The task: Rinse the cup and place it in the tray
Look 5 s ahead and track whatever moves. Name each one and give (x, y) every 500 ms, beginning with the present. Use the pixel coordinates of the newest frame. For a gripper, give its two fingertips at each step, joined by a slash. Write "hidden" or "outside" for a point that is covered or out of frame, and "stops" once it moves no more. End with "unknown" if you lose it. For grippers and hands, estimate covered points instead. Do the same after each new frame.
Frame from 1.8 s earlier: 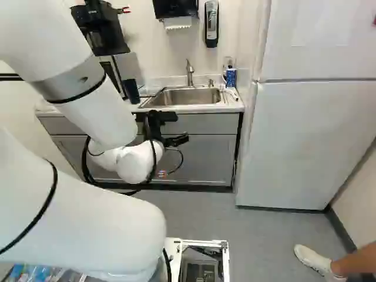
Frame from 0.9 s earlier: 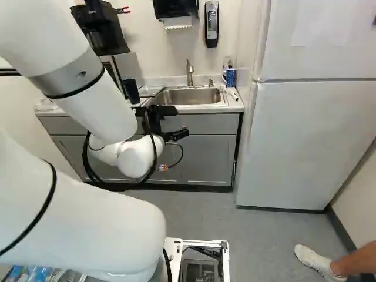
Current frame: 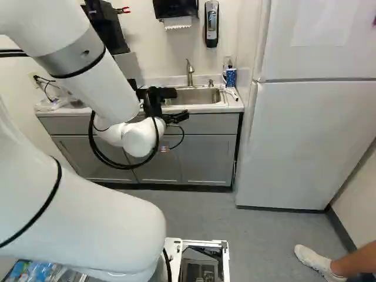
black robot gripper: (135, 114)/(187, 113) (135, 107)/(187, 106) (135, 101)/(187, 100) (135, 95)/(187, 93) (135, 89)/(187, 88) (134, 83)/(187, 82) (134, 77)/(187, 75) (133, 69)/(186, 67) (133, 61)/(186, 59) (133, 56)/(186, 53) (133, 51)/(186, 49)

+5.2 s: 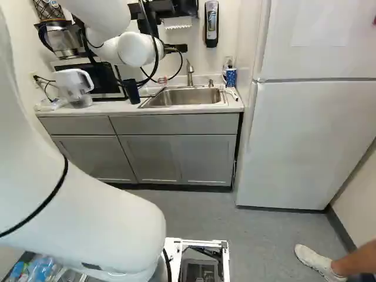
dark blue cup: (132, 92) (132, 92) (132, 92) (130, 93) (127, 94) (121, 96) (119, 98) (122, 99) (117, 102) (110, 106) (106, 108)

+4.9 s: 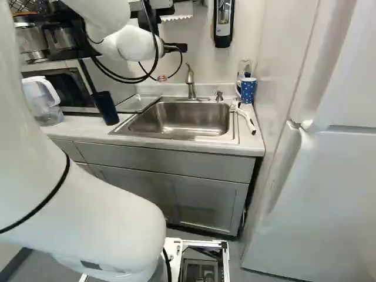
black robot gripper: (133, 49)/(186, 47) (133, 49)/(186, 47) (137, 51)/(187, 49) (143, 55)/(187, 54) (148, 59)/(189, 58) (152, 62)/(189, 62) (156, 65)/(190, 64) (158, 64)/(190, 64) (159, 63)/(190, 62) stops

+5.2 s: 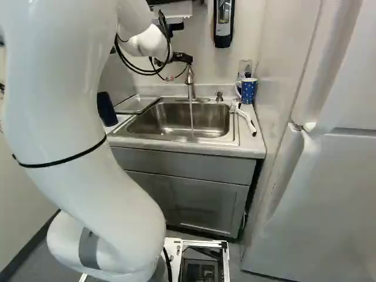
black robot gripper: (159, 61)/(192, 61) (158, 62)/(194, 62) (158, 66)/(197, 66) (159, 78)/(200, 78) (158, 90)/(200, 92) (157, 100)/(199, 102) (149, 102)/(189, 102) (141, 103)/(178, 102) (133, 105)/(168, 102) (123, 107)/(158, 102) (114, 109)/(148, 103)

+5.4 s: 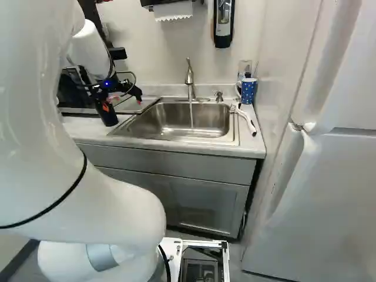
black robot gripper: (106, 110)/(139, 103) (95, 111)/(129, 104) (90, 113)/(124, 105) (89, 115)/(123, 106) (88, 115)/(122, 106) (87, 116)/(122, 106) (88, 115)/(123, 106) (89, 115)/(124, 105) (90, 114)/(126, 105) (91, 113)/(127, 104) (93, 112)/(128, 104)

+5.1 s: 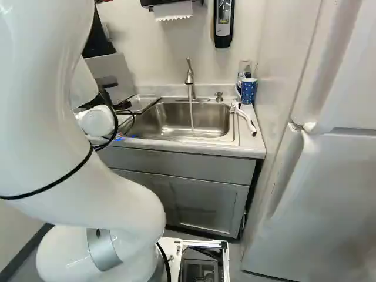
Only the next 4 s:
dark blue cup: (105, 109) (105, 109) (105, 109) (106, 108) (110, 104) (118, 100) (129, 96) (140, 93) (150, 93)
black robot gripper: (93, 112)/(129, 103) (94, 111)/(125, 104) (94, 111)/(120, 105) (95, 110)/(118, 104) (98, 106)/(121, 100) (105, 101)/(129, 96) (116, 96)/(140, 91) (126, 92)/(150, 89) (137, 92)/(161, 89)

